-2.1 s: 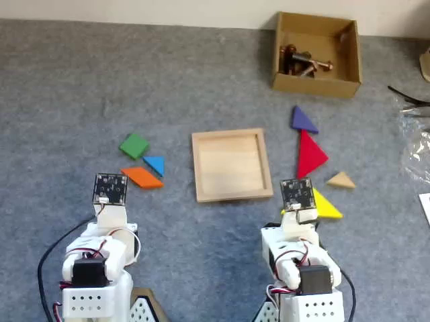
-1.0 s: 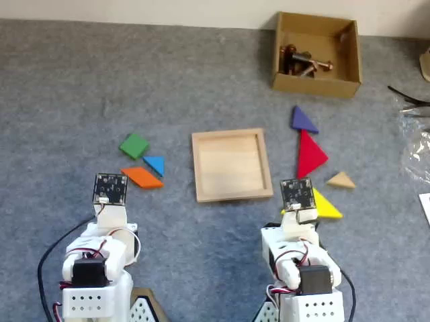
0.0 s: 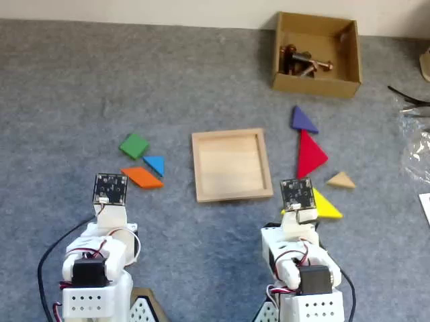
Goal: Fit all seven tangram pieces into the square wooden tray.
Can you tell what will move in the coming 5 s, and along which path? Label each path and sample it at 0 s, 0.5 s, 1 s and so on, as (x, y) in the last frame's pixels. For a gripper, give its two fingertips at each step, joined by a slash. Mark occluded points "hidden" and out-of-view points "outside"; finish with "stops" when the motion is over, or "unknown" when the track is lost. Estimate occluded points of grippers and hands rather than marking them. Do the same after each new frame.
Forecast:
right gripper: (284, 225)/(290, 224) (284, 225)/(290, 224) (300, 220)/(307, 220) (323, 220)/(330, 221) (340, 225)/(347, 227) (354, 217)/(360, 218) (344, 187)/(351, 187) (319, 159)/(329, 158) (304, 149)/(322, 148) (300, 147)/(324, 148) (299, 147)/(326, 149)

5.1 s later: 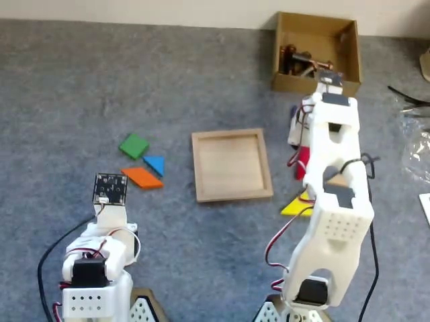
red large triangle: (310, 155) (310, 155) (310, 155) (309, 155) (307, 157) (306, 158) (303, 161) (284, 162) (263, 163) (243, 165) (227, 167)
right gripper: (299, 147)/(327, 150) (298, 150)/(327, 154) (299, 150)/(326, 154) (299, 151)/(325, 154) (297, 152)/(322, 154) (295, 154)/(319, 156) (293, 158)/(316, 159) (273, 161)/(297, 159) (252, 163)/(274, 158) (232, 167)/(254, 160) (217, 171)/(239, 162)

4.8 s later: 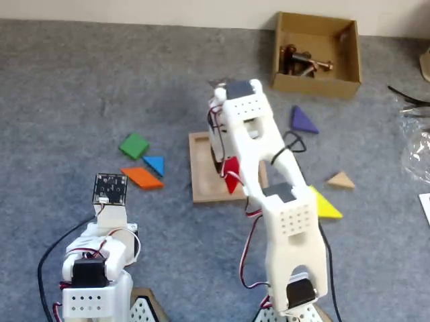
red large triangle: (230, 167) (223, 168) (216, 169) (215, 168) (215, 168) (215, 168) (215, 168) (212, 167) stops
right gripper: (220, 171)/(241, 162) (213, 172)/(234, 162) (206, 172)/(228, 162) (201, 170)/(228, 160) (201, 165)/(226, 155) (216, 159)/(230, 154) (231, 168)/(239, 166) (221, 184)/(228, 181) (209, 188)/(216, 184) (215, 168)/(222, 165) (244, 160)/(251, 158)

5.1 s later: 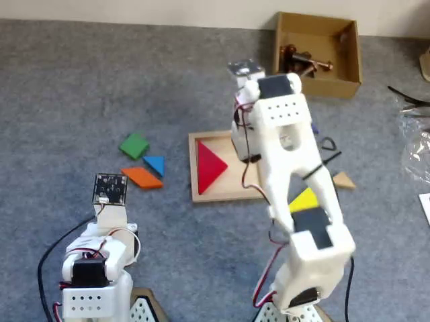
right gripper: (251, 159)/(258, 157) (315, 163)/(321, 162) (331, 195)/(337, 190) (329, 211)/(335, 200) (324, 211)/(331, 196) (317, 211)/(325, 190) (312, 219)/(319, 191) (311, 218)/(319, 189) (310, 222)/(317, 192) (308, 226)/(314, 195) (307, 223)/(314, 195)

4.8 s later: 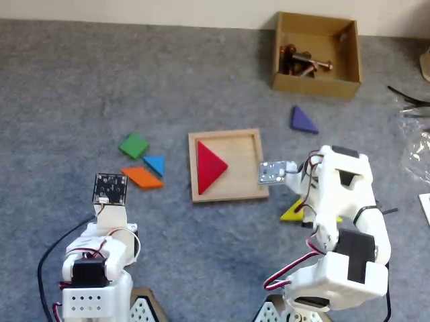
yellow large triangle: (311, 210) (310, 211) (310, 211) (314, 211) (318, 210) (321, 210) (324, 218) (326, 224) stops
right gripper: (307, 225)/(314, 195) (306, 221)/(314, 196) (306, 221)/(314, 196) (309, 221)/(318, 197) (311, 220)/(322, 198) (314, 220)/(327, 199) (314, 217)/(329, 203) (313, 210)/(331, 202) (315, 191)/(334, 185) (323, 196)/(343, 191) (325, 216)/(345, 207)

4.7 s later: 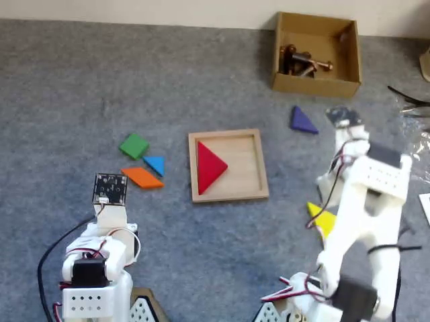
right gripper: (327, 204)/(346, 200) (324, 223)/(345, 212) (322, 239)/(343, 222) (321, 240)/(342, 222) (320, 241)/(341, 222) (319, 240)/(341, 222) (316, 236)/(338, 219) (315, 236)/(337, 219) (315, 236)/(336, 219) (314, 237)/(334, 221) (313, 238)/(331, 224)

